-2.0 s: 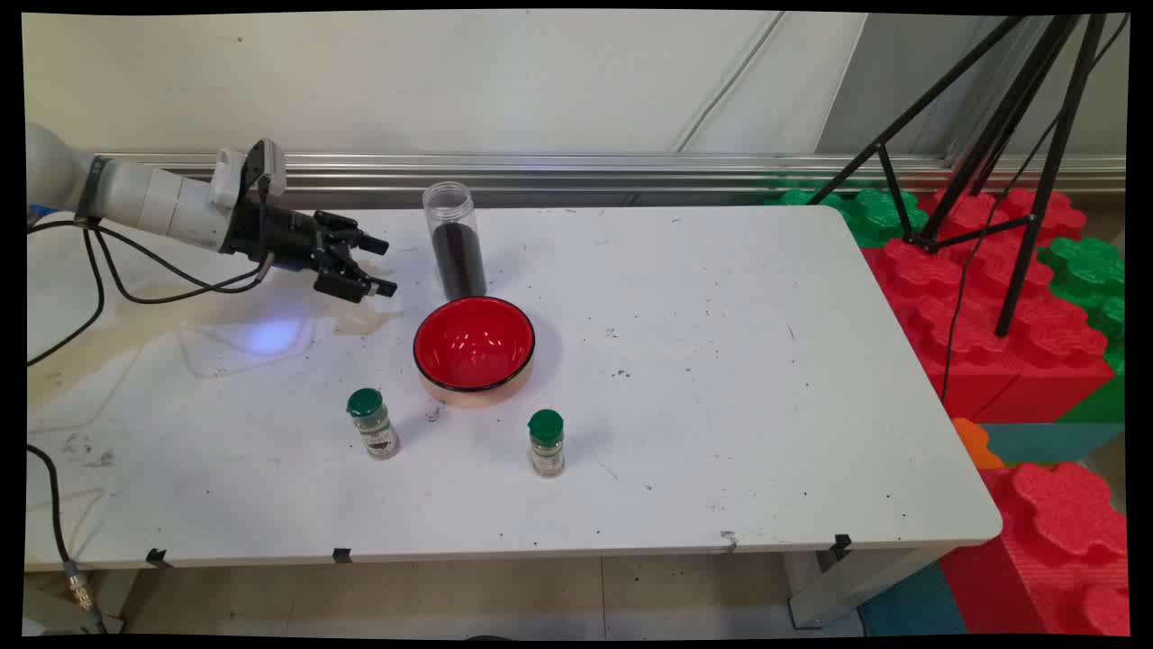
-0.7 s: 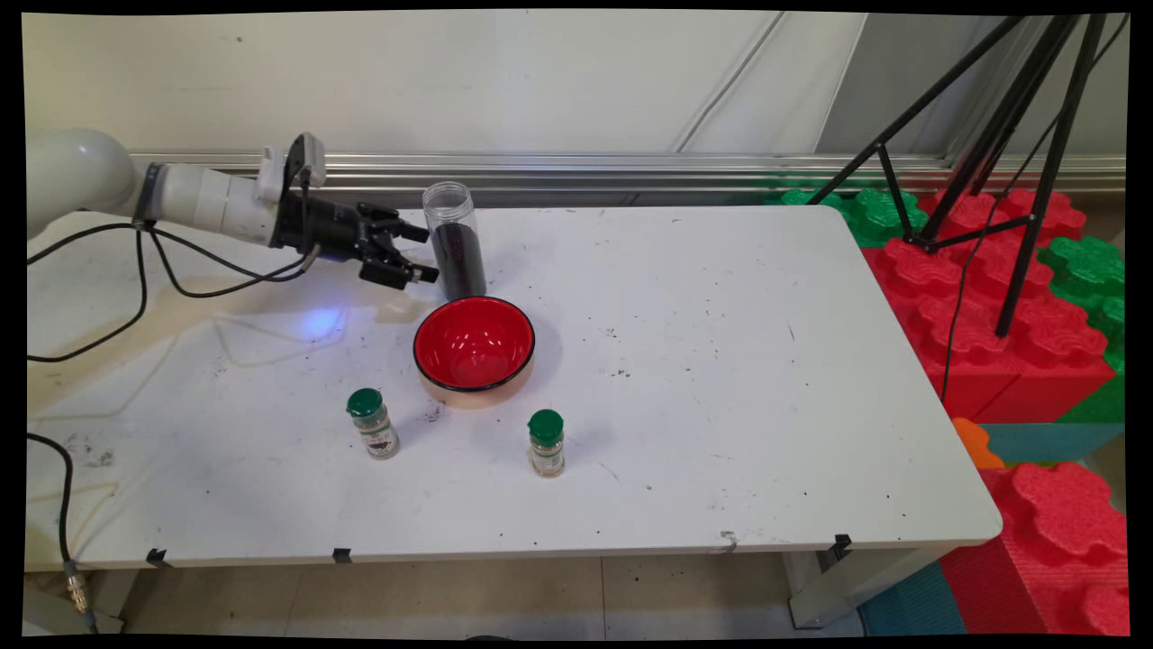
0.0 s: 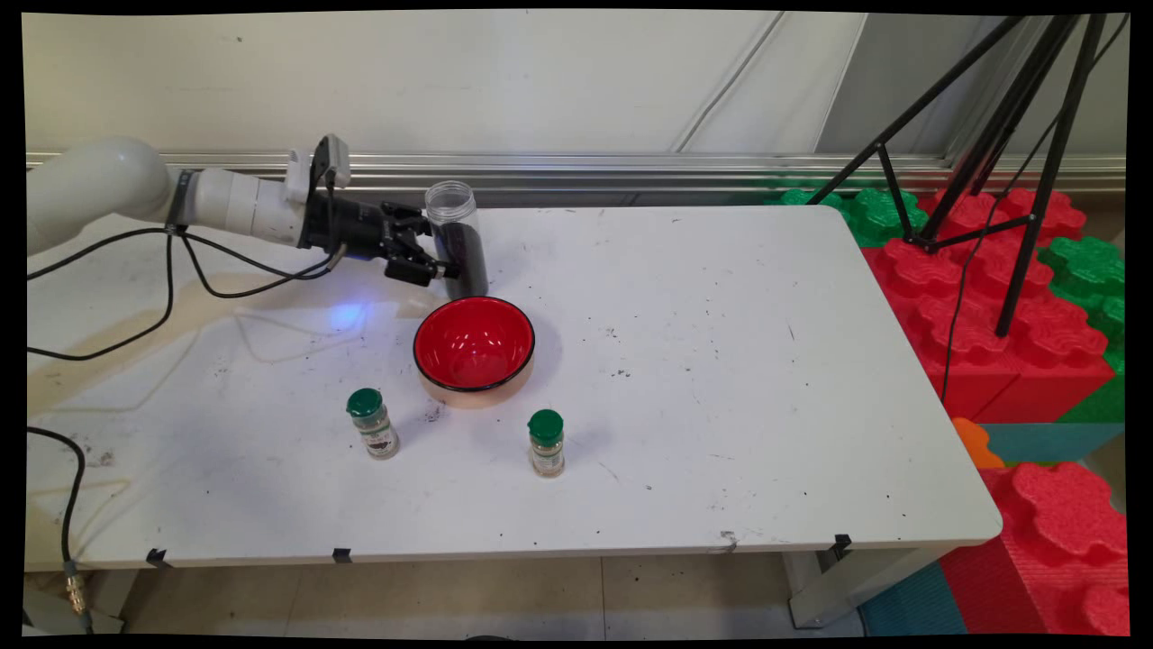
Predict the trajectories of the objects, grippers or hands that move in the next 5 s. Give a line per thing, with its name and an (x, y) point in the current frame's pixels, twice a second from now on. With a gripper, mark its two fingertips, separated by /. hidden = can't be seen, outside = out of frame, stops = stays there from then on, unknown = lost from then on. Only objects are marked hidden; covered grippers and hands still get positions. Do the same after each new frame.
black two-finger gripper: (447, 231)/(456, 270) (454, 229)/(465, 269) (461, 233)/(468, 267) (462, 229)/(469, 266) (463, 226)/(470, 265) (464, 221)/(472, 265) (467, 219)/(472, 268) (469, 215)/(470, 269) (473, 209)/(469, 263) (477, 205)/(469, 258) (483, 203)/(471, 255)

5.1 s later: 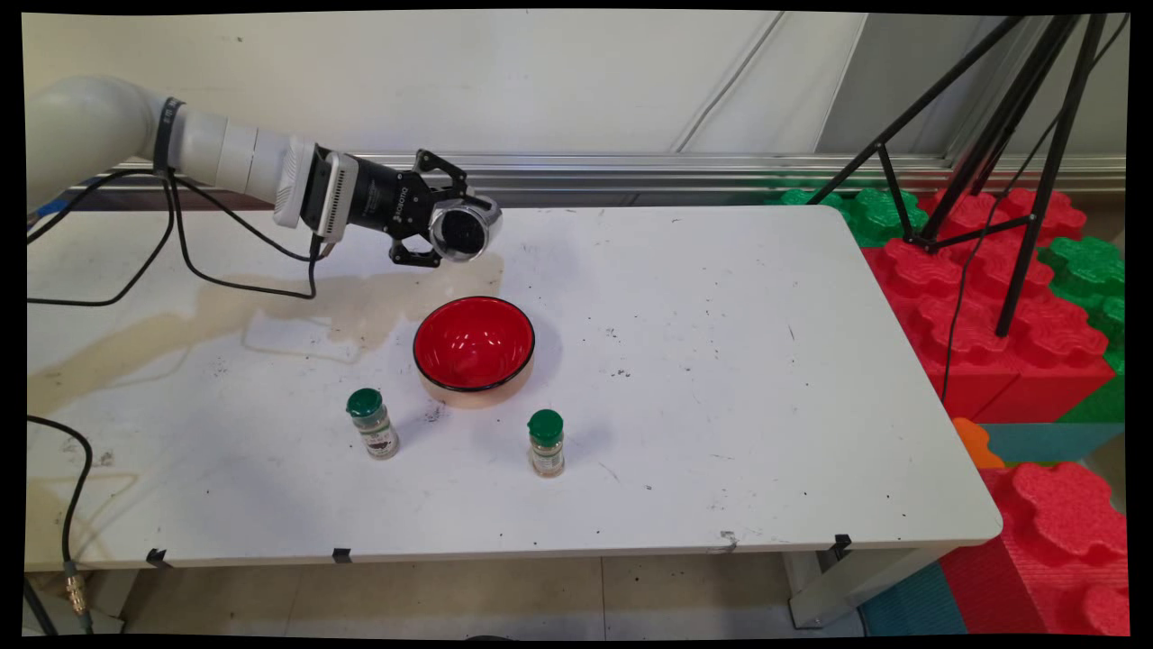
black two-finger gripper: (485, 202)/(472, 254) (492, 203)/(477, 251) (501, 206)/(484, 249) (507, 208)/(488, 248) (511, 209)/(491, 246) (510, 211)/(490, 245) (509, 209)/(489, 240) (513, 202)/(493, 229) (509, 203)/(490, 229) (507, 208)/(488, 232) (505, 213)/(488, 235)

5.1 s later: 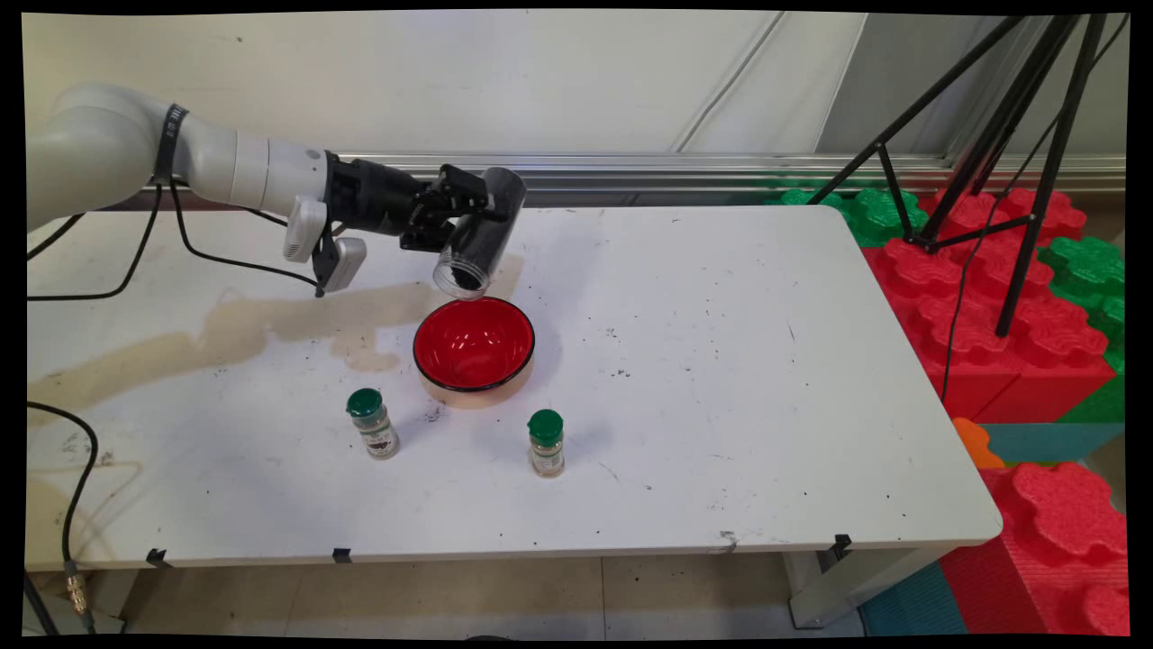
black two-finger gripper: (504, 215)/(488, 236) (509, 215)/(493, 233) (513, 215)/(499, 229) (516, 215)/(502, 226) (518, 216)/(505, 223) (520, 216)/(508, 220) (521, 216)/(509, 220) (522, 216)/(510, 220) (518, 219)/(504, 229) (511, 222)/(497, 238) (504, 220)/(488, 245)

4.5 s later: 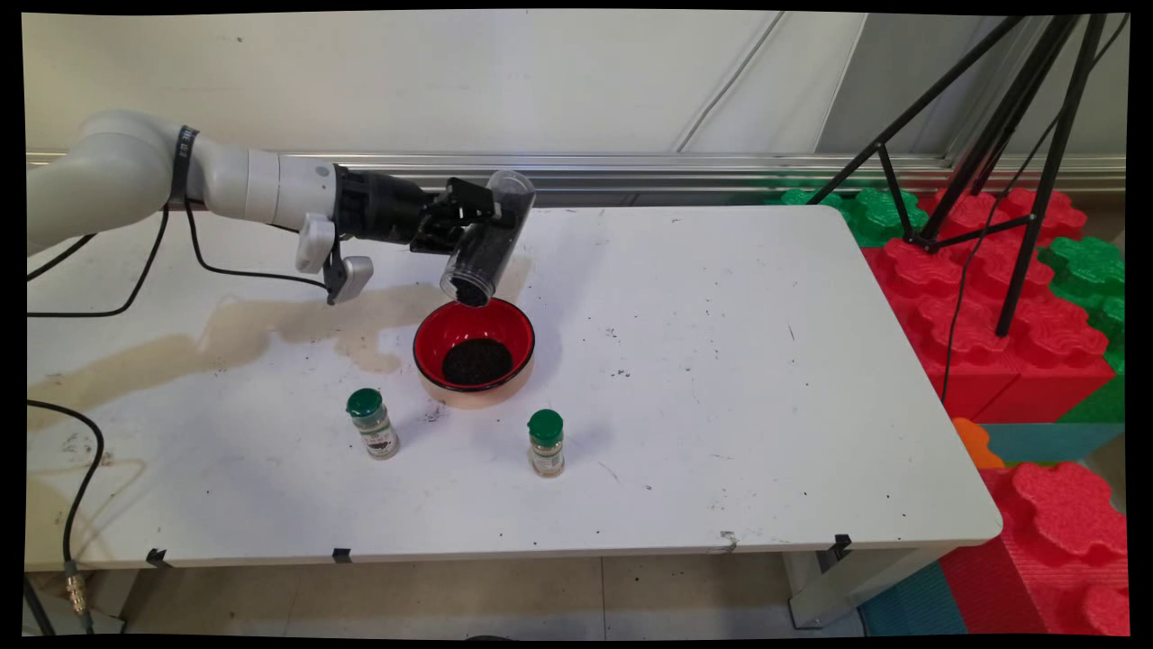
clear jar of black grains: (488, 236) (481, 238) (474, 234) (467, 229) (465, 211) (470, 193) (476, 182) (482, 178) (486, 178) (489, 184) (491, 195)
black two-finger gripper: (512, 222)/(497, 238) (505, 220)/(489, 245) (497, 213)/(480, 248) (489, 206)/(471, 250) (484, 185)/(469, 238) (484, 176)/(475, 226) (486, 177)/(486, 215) (488, 179)/(495, 207) (492, 183)/(503, 204) (495, 190)/(507, 208) (495, 200)/(508, 219)

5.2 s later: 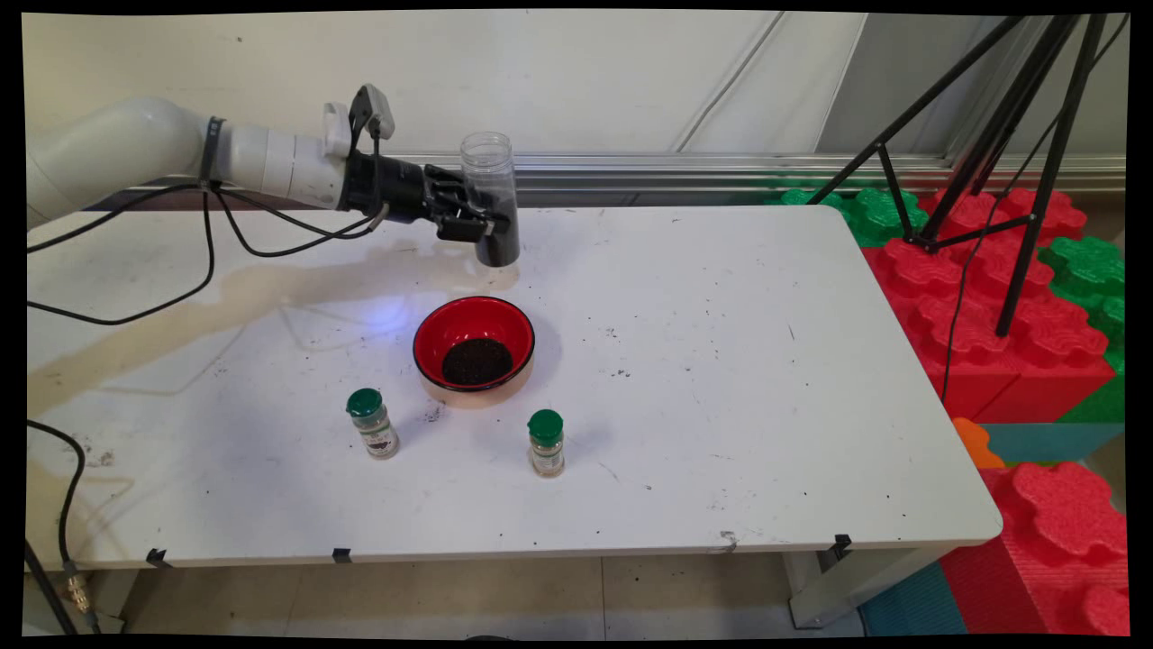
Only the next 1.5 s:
clear jar of black grains: (492, 200) (492, 210) (493, 221) (494, 229)
black two-finger gripper: (495, 204)/(508, 224) (496, 212)/(508, 233) (497, 220)/(508, 242) (497, 227)/(508, 249)

